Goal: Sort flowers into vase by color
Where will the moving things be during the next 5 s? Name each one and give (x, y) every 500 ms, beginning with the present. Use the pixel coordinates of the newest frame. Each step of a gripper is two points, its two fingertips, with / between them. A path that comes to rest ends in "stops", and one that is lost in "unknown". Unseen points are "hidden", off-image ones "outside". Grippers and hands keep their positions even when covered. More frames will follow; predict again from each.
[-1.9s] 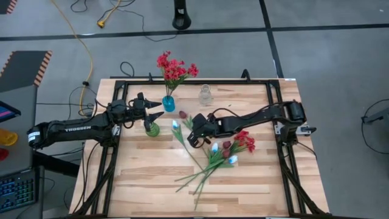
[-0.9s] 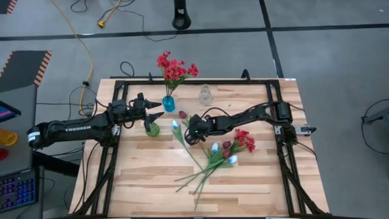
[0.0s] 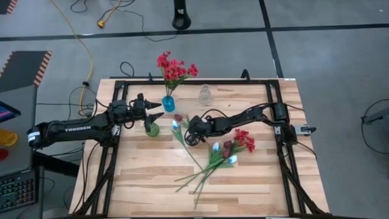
dark red tulip: (193, 134) (196, 128) (204, 116) (207, 102) (201, 85) (200, 68) (199, 66) (198, 66) (198, 67) (198, 67) (200, 71)
dark red tulip: (208, 164) (211, 163) (215, 161) stops
robot's right gripper: (194, 133)/(194, 133) (198, 127)/(198, 127) (206, 116)/(206, 115) (204, 100)/(204, 100) (199, 81)/(199, 80) (199, 66)/(199, 65) (197, 65)/(197, 65) (196, 66)/(197, 65) (196, 68)/(197, 66) (196, 68)/(197, 66) (196, 71)/(199, 66)

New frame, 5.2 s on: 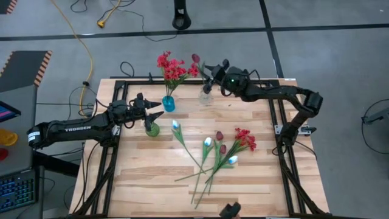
blue and white tulip: (185, 144) (185, 144) (185, 144) (185, 144) (185, 144) (186, 144) (186, 143) (186, 140) (186, 135) (181, 129) (174, 121)
blue and white tulip: (202, 165) (202, 165) (202, 165) (202, 165) (202, 165) (202, 165) (205, 162) (207, 159) (208, 154) (208, 151) (207, 149)
dark red tulip: (216, 159) (216, 159) (216, 159) (216, 159) (216, 159) (216, 159) (216, 159) (217, 157) (219, 154) (220, 152) (221, 151)
dark red tulip: (213, 173) (213, 173) (213, 173) (213, 173) (213, 173) (213, 173) (213, 173) (213, 170) (214, 166) stops
robot's left gripper: (162, 104)/(164, 112) (162, 102)/(164, 110) (162, 101)/(164, 108) (162, 102)/(164, 109) (162, 102)/(164, 109) (162, 103)/(164, 110) (162, 102)/(164, 110) (162, 102)/(164, 110) (162, 101)/(164, 108) (156, 106)/(155, 116) (158, 114)/(155, 124)
robot's right gripper: (200, 73)/(204, 67) (214, 79)/(218, 73) (205, 106)/(208, 101) (188, 141)/(190, 136) (181, 146)/(183, 141) (180, 145)/(182, 140) (184, 142)/(186, 138) (186, 139)/(186, 138) (184, 136)/(185, 136) (180, 125)/(181, 125) (172, 120)/(173, 120)

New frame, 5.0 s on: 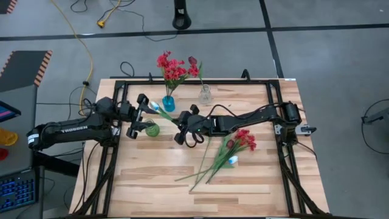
blue and white tulip: (174, 121) (169, 111) (165, 114) (163, 116) (162, 116) (161, 115) (157, 112) (150, 106) (138, 101) (134, 102) (137, 105)
robot's left gripper: (158, 114)/(155, 124) (161, 118)/(158, 128) (160, 108)/(159, 118) (164, 110)/(163, 120) (166, 111)/(165, 118) (165, 114)/(165, 114) (164, 112)/(164, 113) (157, 106)/(157, 107) (141, 100)/(141, 100) (137, 103)/(137, 103) (140, 104)/(141, 105)
robot's right gripper: (172, 120)/(173, 120) (170, 112)/(171, 111) (167, 115)/(167, 114) (165, 118)/(166, 118) (165, 118)/(166, 118) (165, 119)/(166, 117) (170, 122)/(172, 114) (192, 128)/(195, 120) (196, 133)/(198, 126) stops

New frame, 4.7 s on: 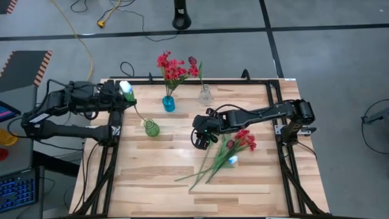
blue and white tulip: (134, 103) (138, 106) (140, 109) (146, 117) (151, 125) (153, 128) stops
robot's left gripper: (136, 101)/(137, 102) (142, 107)/(142, 107) (142, 106)/(143, 109) (135, 105)/(137, 111) (128, 114)/(130, 120) (142, 127)/(143, 132) stops
robot's right gripper: (195, 134)/(198, 127) (195, 134)/(198, 127) (195, 134)/(198, 127) (195, 134)/(198, 127) (203, 135)/(207, 129) (211, 143)/(216, 139) (212, 144)/(217, 141) (210, 144)/(216, 141) (210, 145)/(215, 143) (208, 148)/(212, 146) (209, 147)/(211, 146)

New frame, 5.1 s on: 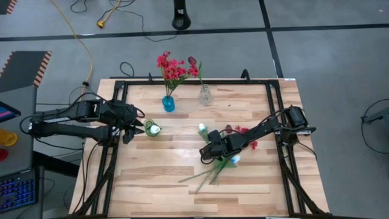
blue and white tulip: (210, 147) (206, 144) (202, 125) (195, 117) (188, 109) (188, 111) (187, 111) (187, 111) (188, 111) (167, 104) (142, 101)
robot's left gripper: (143, 126)/(144, 132) (143, 123)/(143, 129) (143, 115)/(143, 122) (152, 105)/(152, 113) (174, 104)/(174, 111) (185, 103)/(186, 111) (188, 104)/(188, 112) (188, 107)/(188, 108) (188, 107)/(188, 108) (168, 102)/(168, 103) (140, 97)/(141, 97)
robot's right gripper: (209, 147)/(210, 146) (206, 141)/(206, 141) (201, 125)/(201, 125) (192, 112)/(193, 111) (190, 110)/(190, 110) (189, 111)/(189, 111) (189, 112)/(189, 111) (188, 112)/(189, 111) (188, 113)/(189, 110) (187, 116)/(190, 109) (188, 117)/(191, 109)

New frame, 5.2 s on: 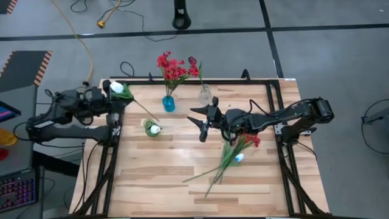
blue and white tulip: (132, 100) (129, 102) (131, 106) (134, 110) (139, 116) stops
robot's left gripper: (134, 98)/(134, 99) (131, 100)/(131, 101) (132, 103)/(132, 104) (132, 103)/(133, 107) (131, 107)/(132, 114) (128, 120)/(129, 126) (138, 131)/(138, 136) (141, 127)/(141, 132) stops
robot's right gripper: (188, 117)/(191, 109) (188, 118)/(191, 110) (188, 118)/(191, 110) (188, 118)/(191, 110) (188, 118)/(191, 110) (191, 125)/(194, 117) (208, 143)/(211, 136) (220, 153)/(225, 149) (225, 163)/(230, 160) (227, 164)/(233, 162) (228, 162)/(232, 160)

